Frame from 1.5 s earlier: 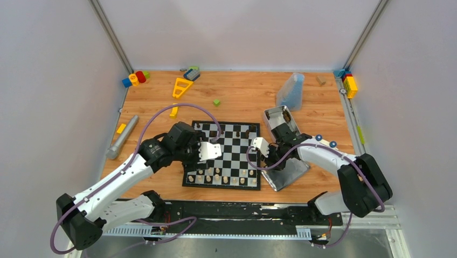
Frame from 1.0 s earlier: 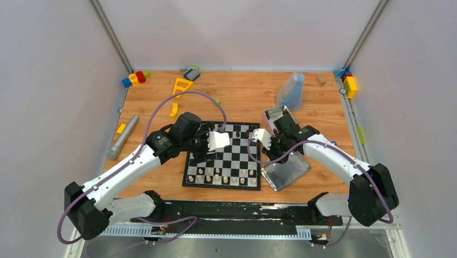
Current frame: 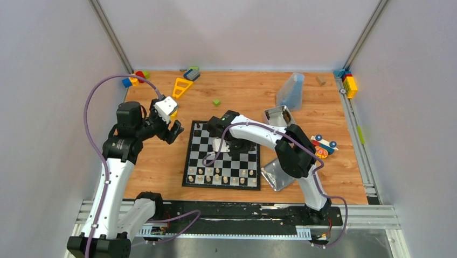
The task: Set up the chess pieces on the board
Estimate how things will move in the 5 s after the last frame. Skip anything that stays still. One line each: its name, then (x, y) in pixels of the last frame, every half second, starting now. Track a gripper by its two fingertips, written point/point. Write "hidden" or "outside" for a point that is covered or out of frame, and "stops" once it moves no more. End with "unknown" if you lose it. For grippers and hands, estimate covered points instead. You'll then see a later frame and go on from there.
robot's right gripper: (255, 149)/(255, 147) (255, 151)/(255, 149) (254, 152)/(253, 148) (250, 155)/(249, 148) (252, 151)/(255, 142) (250, 154)/(254, 146) (251, 153)/(253, 147) (252, 153)/(253, 151) (250, 154)/(251, 153) (238, 164)/(238, 162) (237, 171)/(237, 169)

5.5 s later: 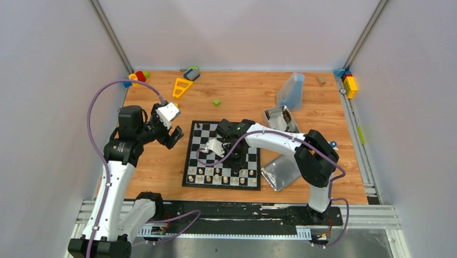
robot's left gripper: (171, 120)/(183, 134) (170, 119)/(183, 134) (170, 119)/(183, 134) (172, 120)/(185, 134) (173, 120)/(185, 134) (172, 120)/(185, 134) (173, 120)/(185, 134) (173, 120)/(185, 134) (173, 120)/(185, 134) (173, 120)/(185, 134) (187, 126)/(194, 142)
robot's right gripper: (236, 172)/(237, 170) (236, 172)/(237, 169) (239, 159)/(241, 150) (265, 171)/(268, 165) (263, 172)/(266, 167) (264, 174)/(267, 170) (264, 173)/(267, 169) (266, 171)/(268, 169) (267, 171)/(269, 168) (268, 171)/(269, 168) (263, 163)/(264, 162)

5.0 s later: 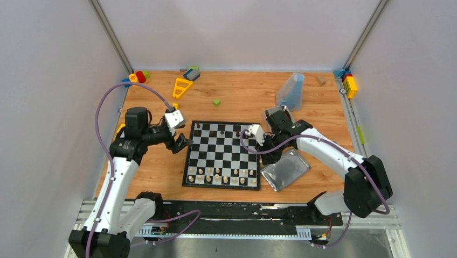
light wooden chess pawn: (261, 164) (241, 150) (238, 150) (237, 150) (237, 150) (237, 149) (239, 144) (241, 132) (241, 129) (242, 126) (242, 124)
robot's left gripper: (186, 126)/(194, 141) (225, 135)/(223, 153) (238, 140)/(234, 155) (240, 143)/(236, 154) (240, 146)/(238, 153) (240, 148)/(239, 152) (241, 145)/(240, 148) (238, 129)/(239, 131) (242, 124)/(243, 126) stops
robot's right gripper: (263, 164)/(264, 162) (243, 153)/(244, 151) (240, 153)/(240, 152) (240, 153)/(240, 152) (240, 153)/(240, 152) (240, 152)/(240, 151) (243, 148)/(243, 146) (249, 127)/(252, 120) (245, 123)/(247, 118) (245, 123)/(245, 120) (244, 124)/(244, 123)

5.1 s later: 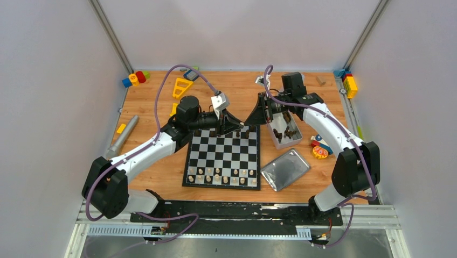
light wooden chess pawn: (242, 124) (241, 129) (230, 148) hidden hidden hidden hidden (226, 172) stops
robot's left gripper: (242, 123)/(243, 126) (229, 119)/(235, 136) (171, 113)/(188, 126) (135, 127)/(155, 132) (133, 128)/(154, 132) (133, 128)/(154, 132) (133, 128)/(154, 132) (133, 128)/(154, 132) (140, 122)/(159, 128) (142, 110)/(161, 116) (134, 105)/(155, 110)
robot's right gripper: (244, 124)/(244, 123) (246, 124)/(246, 123) (231, 152)/(231, 150) (228, 165)/(228, 163) (229, 169)/(229, 168) (228, 170)/(228, 168) (228, 171)/(228, 168) (226, 171)/(227, 165) (227, 153)/(229, 144) (265, 118)/(274, 109) (297, 113)/(319, 107)

